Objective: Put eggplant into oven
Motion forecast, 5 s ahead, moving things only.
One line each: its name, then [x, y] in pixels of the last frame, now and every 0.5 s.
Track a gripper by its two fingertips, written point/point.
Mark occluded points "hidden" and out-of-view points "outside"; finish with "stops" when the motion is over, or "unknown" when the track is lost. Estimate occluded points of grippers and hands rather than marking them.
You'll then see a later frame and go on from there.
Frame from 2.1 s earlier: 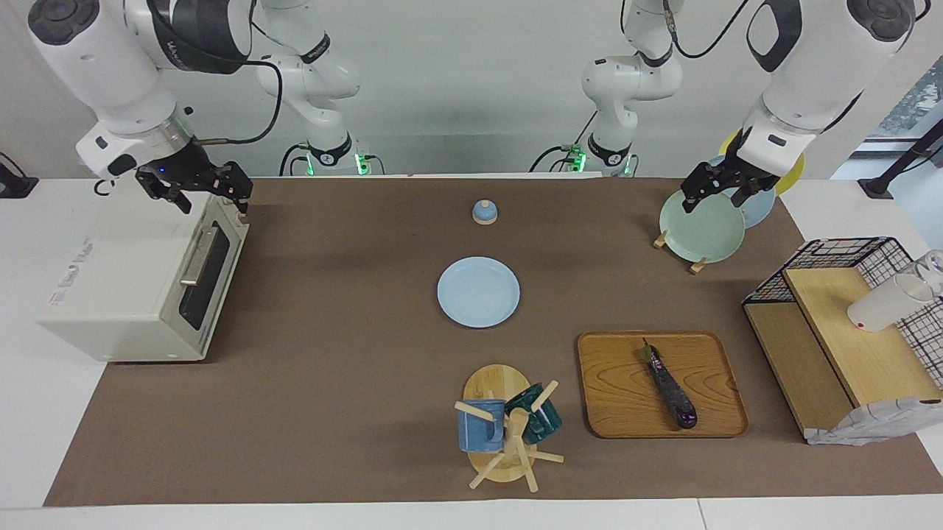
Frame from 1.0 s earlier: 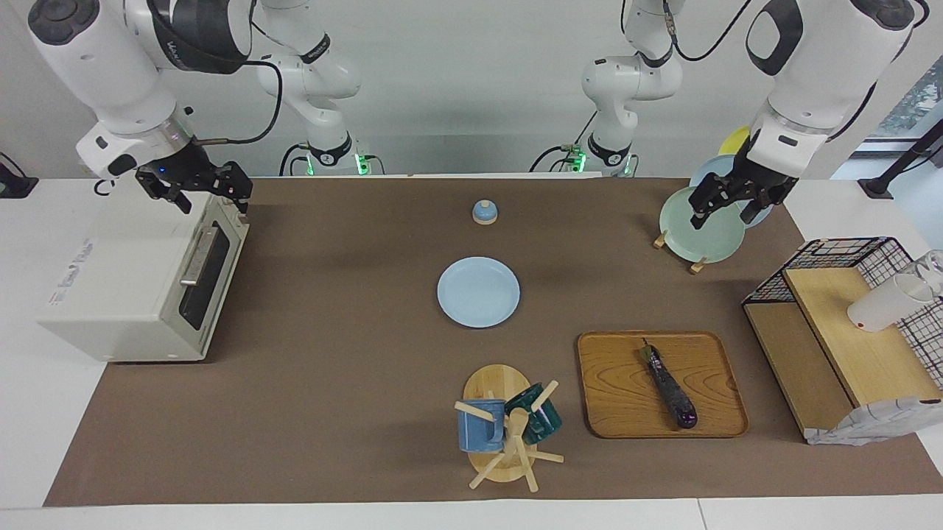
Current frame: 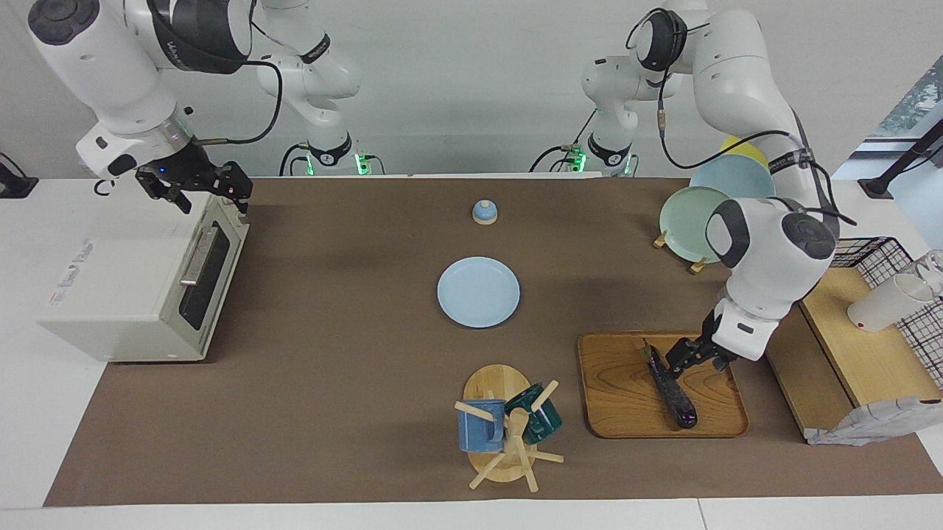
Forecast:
dark purple eggplant: [672, 390] [672, 390] [672, 390] [673, 391] [669, 371] [625, 323] [529, 283] [495, 280] [488, 286] stops
oven door with glass window: [208, 275] [208, 275] [208, 275] [208, 275] [208, 275] [213, 277] [230, 281] [254, 295] stops
robot's left gripper: [677, 376]/[717, 369] [659, 395]/[698, 388] [652, 393]/[690, 386] [660, 392]/[678, 389] [670, 383]/[683, 381] [615, 310]/[629, 307] [520, 278]/[535, 278] [486, 277]/[500, 278] [480, 284]/[493, 285] [483, 285]/[520, 287] [562, 280]/[604, 275]
robot's right gripper: [190, 210]/[242, 210] [192, 209]/[244, 209] [207, 234]/[239, 233] [217, 241]/[217, 241] [205, 244]/[205, 245] [205, 247]/[205, 247] [259, 262]/[259, 262] [297, 296]/[297, 296] [304, 303]/[305, 303] [346, 301]/[346, 301] [418, 285]/[424, 285]

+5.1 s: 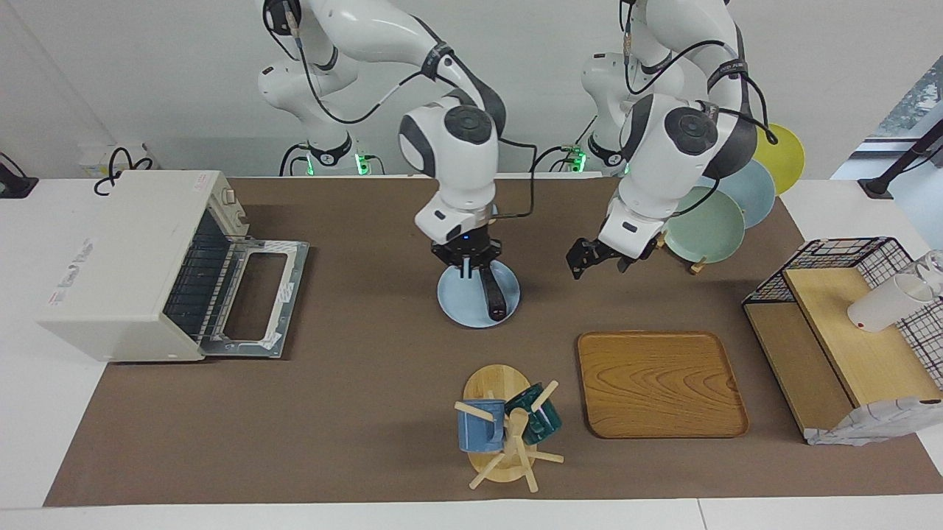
dark purple eggplant: [492, 290] [492, 290] [492, 290] [492, 290] [486, 288] [424, 283] [342, 278] [260, 273] [215, 279] stops
light blue plate: [479, 292] [479, 292] [479, 292] [479, 292] [472, 292] [411, 285] [329, 277] [247, 271] [212, 275] stops
robot's left gripper: [578, 277]/[619, 271] [627, 252]/[667, 243] [665, 236]/[705, 229] [671, 236]/[711, 228] [673, 235]/[713, 228] [677, 234]/[718, 226] [693, 223]/[736, 215] [712, 210]/[754, 201] [713, 198]/[756, 190] [714, 198]/[758, 190] [705, 188]/[750, 180]
robot's right gripper: [458, 277]/[464, 277] [519, 292]/[531, 292] [518, 298]/[535, 297] [513, 298]/[530, 298] [513, 294]/[514, 294] [467, 288]/[469, 288] [367, 282]/[368, 282] [287, 269]/[288, 269] [256, 267]/[257, 267] [247, 271]/[249, 271] [245, 272]/[253, 272]

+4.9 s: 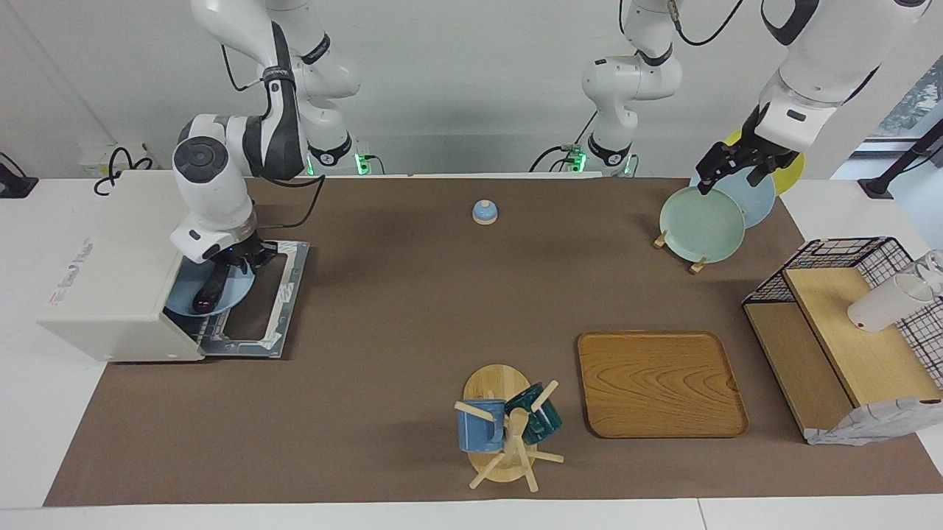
light blue plate: [209, 280] [211, 278] [211, 278] [211, 278] [211, 278] [211, 278] [205, 277] [182, 275] [169, 275] stops
oven door with glass window: [256, 297] [256, 297] [256, 297] [256, 297] [256, 297] [256, 297] [252, 294] [224, 282] [208, 275] stops
robot's right gripper: [245, 272]/[253, 272] [283, 262]/[298, 260] [354, 288]/[354, 288] [362, 305]/[362, 305] [333, 305]/[333, 305] [302, 305]/[302, 305] [296, 303]/[297, 303] [239, 267]/[239, 267] [197, 256]/[207, 256] [186, 231]/[236, 227] [187, 227]/[241, 223]

